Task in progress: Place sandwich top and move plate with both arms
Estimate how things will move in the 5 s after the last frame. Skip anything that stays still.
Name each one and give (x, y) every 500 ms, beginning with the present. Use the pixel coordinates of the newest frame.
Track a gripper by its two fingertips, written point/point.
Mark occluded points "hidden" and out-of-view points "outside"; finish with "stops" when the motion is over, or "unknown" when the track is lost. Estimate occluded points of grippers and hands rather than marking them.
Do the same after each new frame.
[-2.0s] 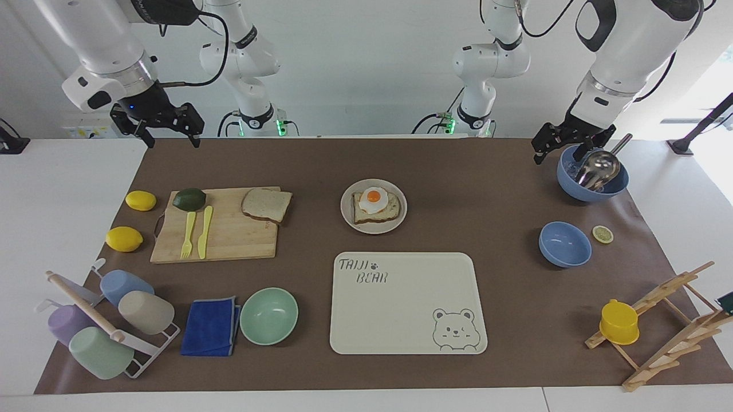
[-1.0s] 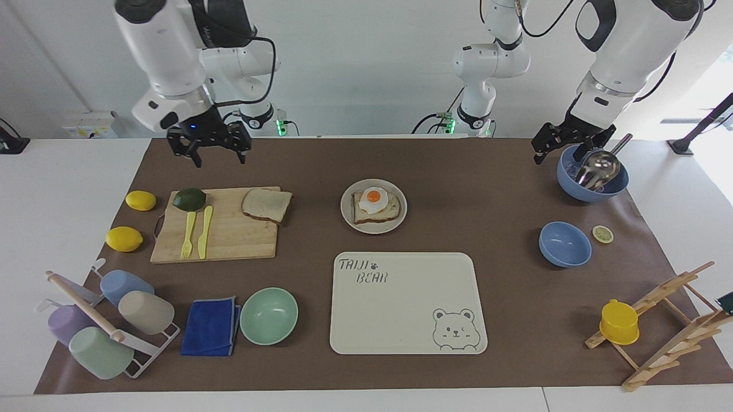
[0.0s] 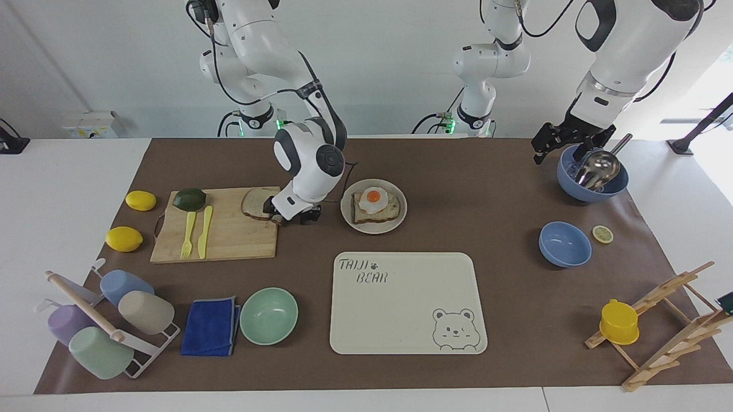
plain bread slice: (266, 205) (266, 205) (264, 205) (280, 202) (344, 197) (366, 202) stops
robot's left gripper: (539, 161)/(576, 158) (539, 161)/(576, 158) (539, 161)/(576, 158) (539, 161)/(576, 158) (539, 161)/(576, 158) (539, 161)/(576, 158) (538, 161)/(575, 158) (505, 175)/(539, 173) (430, 193)/(459, 195) (403, 205)/(428, 206) (399, 207)/(419, 208)
robot's right gripper: (270, 217)/(299, 222) (261, 210)/(289, 215) (262, 208)/(287, 212) (280, 204)/(287, 205) (358, 188)/(361, 188) (378, 195)/(381, 195) (365, 194)/(388, 192) (258, 174)/(297, 176) (191, 148)/(232, 149) (177, 151)/(218, 151) (168, 152)/(210, 151)

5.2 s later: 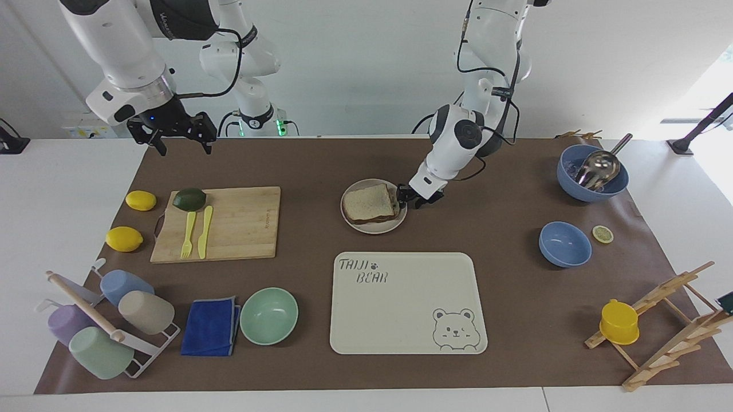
plain bread slice: (369, 204) (374, 208) (380, 214) (408, 253) (413, 295) (410, 301) stops
round white plate: (373, 206) (379, 209) (385, 214) (412, 252) (416, 293) (409, 295) stops
bread slice with fried egg: (376, 205) (380, 209) (387, 214) (414, 251) (416, 292) stops
robot's left gripper: (400, 207)/(417, 208) (403, 207)/(404, 207) (417, 211)/(418, 211) (448, 246)/(449, 246) (451, 285)/(452, 285) (444, 286)/(451, 285) (472, 277)/(499, 275) (535, 213)/(568, 210) (551, 147)/(588, 143) (541, 156)/(577, 152) (549, 151)/(585, 147)

